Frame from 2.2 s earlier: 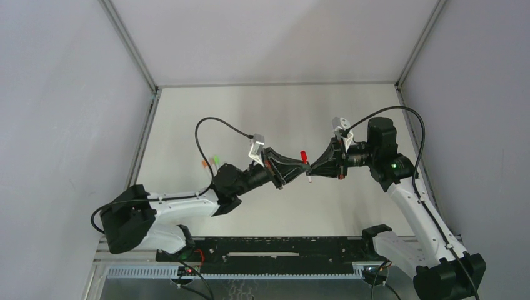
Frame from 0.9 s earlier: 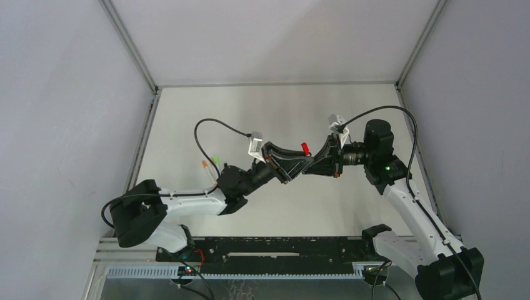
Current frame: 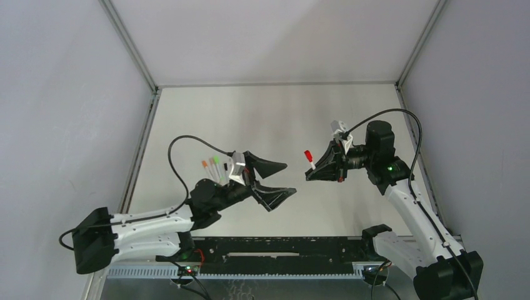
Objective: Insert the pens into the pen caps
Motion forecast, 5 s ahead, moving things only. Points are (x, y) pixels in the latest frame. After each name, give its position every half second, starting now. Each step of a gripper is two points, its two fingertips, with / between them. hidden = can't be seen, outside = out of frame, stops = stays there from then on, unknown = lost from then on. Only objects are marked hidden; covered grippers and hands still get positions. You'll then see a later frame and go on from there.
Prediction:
white pen with red cap: (312, 164) (312, 164) (312, 165) (312, 165) (313, 166) (315, 171) (315, 176) (312, 178) (311, 167) stops
robot's left gripper: (286, 166)/(295, 188) (290, 145)/(297, 160) (303, 145)/(310, 153) (309, 147)/(314, 152) (313, 150)/(315, 152) (313, 162)/(313, 163) (316, 170)/(316, 171) (308, 165)/(309, 166) (276, 162)/(283, 172) (296, 168)/(302, 177) (310, 165)/(313, 168)
robot's right gripper: (306, 175)/(306, 175) (307, 176)/(307, 176) (307, 176)/(307, 175) (307, 175)/(307, 175) (307, 175)/(307, 175) (310, 184)/(310, 183) (312, 190)/(312, 190) (309, 187)/(309, 187) (308, 175)/(308, 175) stops

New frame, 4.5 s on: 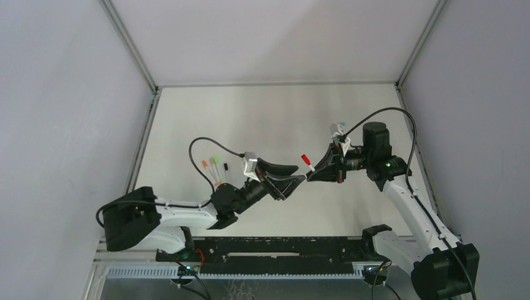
white pen with red cap: (311, 167) (311, 167) (310, 168) (284, 173) (257, 175) (241, 174) (235, 176) stops
robot's left gripper: (297, 168)/(303, 177) (311, 165)/(313, 168) (312, 166)/(312, 166) (286, 171)/(286, 171) (251, 174)/(251, 174) (241, 170)/(242, 170) (233, 173)/(237, 172) (232, 161)/(245, 161) (217, 148)/(239, 158) (213, 152)/(234, 162) (209, 151)/(231, 160)
robot's right gripper: (308, 176)/(307, 176) (307, 176)/(307, 176) (309, 181)/(307, 172) (308, 181)/(309, 164) (309, 177)/(311, 161) (309, 176)/(312, 160) (310, 176)/(313, 160) (318, 170)/(323, 154) (345, 151)/(358, 142) (357, 140)/(371, 140) (367, 138)/(375, 140)

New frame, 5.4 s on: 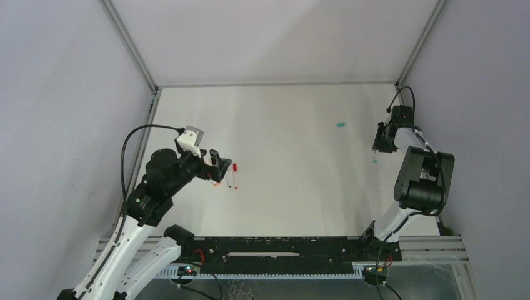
white pen with teal tip: (374, 151) (374, 151) (362, 152) (328, 164) (311, 177) stops
teal pen cap: (340, 124) (340, 124) (340, 124) (340, 124) (340, 124) (340, 124) hidden hidden hidden hidden (305, 150)
robot's right gripper: (374, 148)/(380, 149) (374, 154)/(379, 156) (373, 154)/(373, 154) (321, 171)/(321, 171) (313, 186)/(318, 180) (325, 156)/(331, 145) (347, 132)/(346, 122) (347, 126)/(345, 117) (343, 127)/(342, 122) (337, 128)/(337, 128) (304, 149)/(304, 149)

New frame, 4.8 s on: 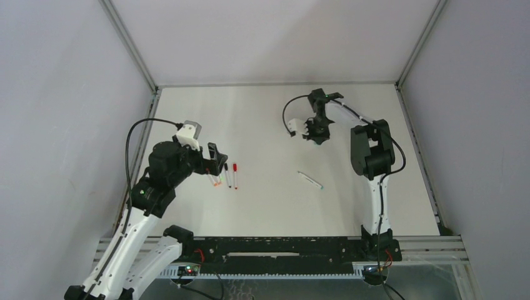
teal pen cap: (315, 143) (285, 165) hidden (278, 176) stops
robot's left gripper: (204, 150)/(227, 156) (199, 149)/(222, 155) (196, 150)/(220, 155) (195, 149)/(219, 154) (192, 147)/(216, 152) (191, 148)/(215, 152) (191, 148)/(215, 152) (191, 148)/(215, 152) (193, 147)/(217, 152) (239, 157)/(250, 165) (275, 164)/(285, 174)
robot's right gripper: (318, 143)/(318, 142) (283, 161)/(283, 161) (276, 180)/(280, 175) (275, 170)/(281, 161) (304, 147)/(315, 130) (302, 176)/(309, 166) (309, 181)/(314, 175) (309, 182)/(312, 179) (309, 181)/(309, 181) (305, 168)/(305, 168) (305, 173)/(305, 173)

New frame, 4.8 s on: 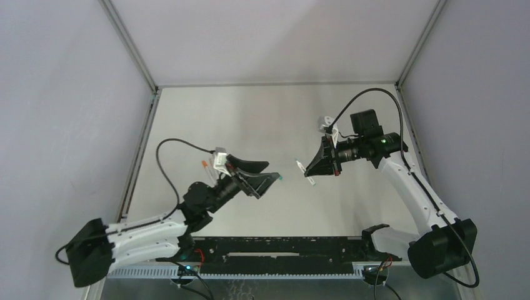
white pen with teal tip: (305, 172) (305, 173) (305, 174) (305, 171) (305, 167) (305, 161) (306, 156) (308, 156) (310, 154) stops
robot's left gripper: (268, 163)/(277, 173) (283, 160)/(290, 170) (294, 160)/(299, 166) (304, 164)/(304, 164) (300, 155)/(300, 155) (299, 146)/(299, 146) (299, 145)/(299, 145) (273, 156)/(281, 159) (266, 168)/(281, 161) (273, 178)/(282, 171) (274, 180)/(281, 175)

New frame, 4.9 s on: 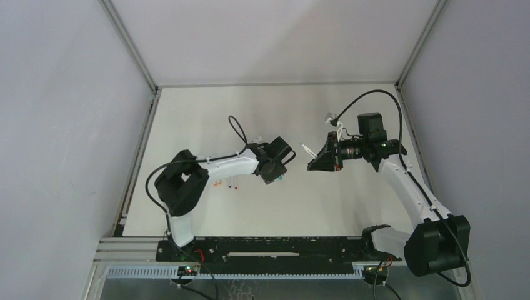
teal pen cap: (278, 176) (278, 177) (275, 178) hidden hidden (258, 181) hidden hidden hidden (258, 181) hidden
robot's left gripper: (274, 179)/(282, 174) (274, 180)/(280, 176) (273, 180)/(276, 179) (267, 183)/(269, 183) (250, 184)/(260, 185) (255, 162)/(268, 168) (256, 174)/(265, 185) (260, 178)/(264, 183) (261, 180)/(264, 184) (260, 180)/(263, 183) (262, 178)/(262, 178)

